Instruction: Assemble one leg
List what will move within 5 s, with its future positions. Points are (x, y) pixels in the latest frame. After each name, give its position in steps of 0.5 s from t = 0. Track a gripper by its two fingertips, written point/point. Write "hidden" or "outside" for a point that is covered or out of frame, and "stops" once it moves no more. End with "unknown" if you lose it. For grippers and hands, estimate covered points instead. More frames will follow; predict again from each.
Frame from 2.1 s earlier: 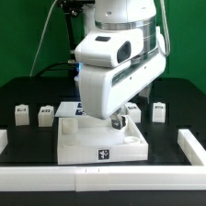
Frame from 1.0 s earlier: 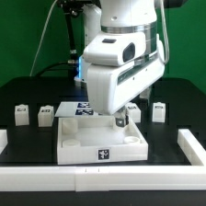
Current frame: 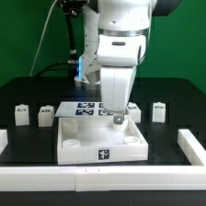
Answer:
white square tabletop: (102, 140) (102, 140) (102, 140) (101, 141) (101, 142) (108, 145) (133, 150) (145, 152) stops
gripper: (118, 120)/(122, 104) (108, 120)/(103, 105) (101, 127)/(98, 111) (100, 126)/(98, 114) (99, 121)/(99, 119) (104, 122)/(104, 120) (132, 128)/(132, 126) (143, 129)/(142, 127) (143, 136)/(141, 121) (142, 130)/(143, 114) (141, 109)/(147, 96)

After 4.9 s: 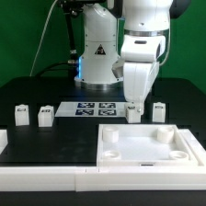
white table leg with tags: (159, 112) (159, 112) (159, 112) (159, 112) (159, 112) (159, 112) (159, 112) (159, 112) (161, 111) (164, 104) (165, 104)
gripper: (141, 109)/(147, 96) (137, 109)/(150, 97) (142, 104)/(169, 100) (145, 102)/(173, 100) (148, 99)/(175, 96) (148, 100)/(174, 98) (147, 103)/(173, 102) (151, 108)/(172, 105) (156, 107)/(167, 106) (158, 98)/(170, 96) (162, 100)/(175, 98)

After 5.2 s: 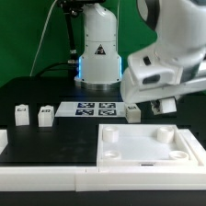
white table leg with tags: (164, 106) (162, 106) (164, 100) (165, 96) (165, 102) (167, 117) (167, 122) (180, 127) (185, 128) (188, 127) (182, 132)
gripper: (160, 103)/(172, 100) (156, 101)/(169, 98) (156, 96)/(169, 94) (158, 90)/(172, 87) (156, 93)/(170, 91) (156, 114)/(172, 111) (158, 116)/(174, 113) (173, 119)/(190, 116) (182, 123)/(198, 120) (179, 121)/(195, 118) (171, 124)/(187, 122)

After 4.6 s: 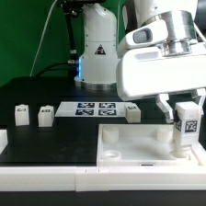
white table leg with tags: (187, 127) (181, 133) (183, 136) (183, 136) (183, 136) (183, 136) (183, 136) (183, 136) (182, 136) stops
gripper: (177, 121)/(193, 118) (171, 126)/(187, 124) (173, 130)/(189, 128) (164, 133)/(197, 128) (163, 133)/(198, 128) (166, 135)/(201, 127) (161, 136)/(197, 128) (162, 134)/(200, 127) (168, 133)/(190, 129) (171, 132)/(188, 130) (174, 131)/(190, 133)

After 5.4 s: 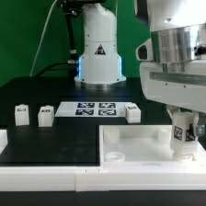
gripper: (183, 130)/(195, 134) (178, 129)/(201, 135) (166, 133)/outside (166, 135)/(203, 128) (174, 134)/(191, 131) (174, 133)/(192, 133) (183, 131)/(197, 135) (185, 130)/(200, 137) (172, 131)/outside (167, 130)/(204, 127) (172, 129)/(202, 125)

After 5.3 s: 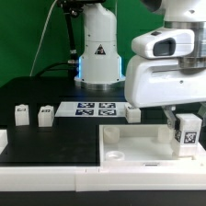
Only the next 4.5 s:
gripper: (177, 128)/(194, 126) (176, 128)/(194, 127) (178, 126)/(195, 130) (189, 124)/(198, 132) (182, 122)/(204, 135) (169, 126)/outside (164, 130)/(204, 128) (175, 129)/(193, 129) (176, 128)/(193, 130) (178, 126)/(191, 132)

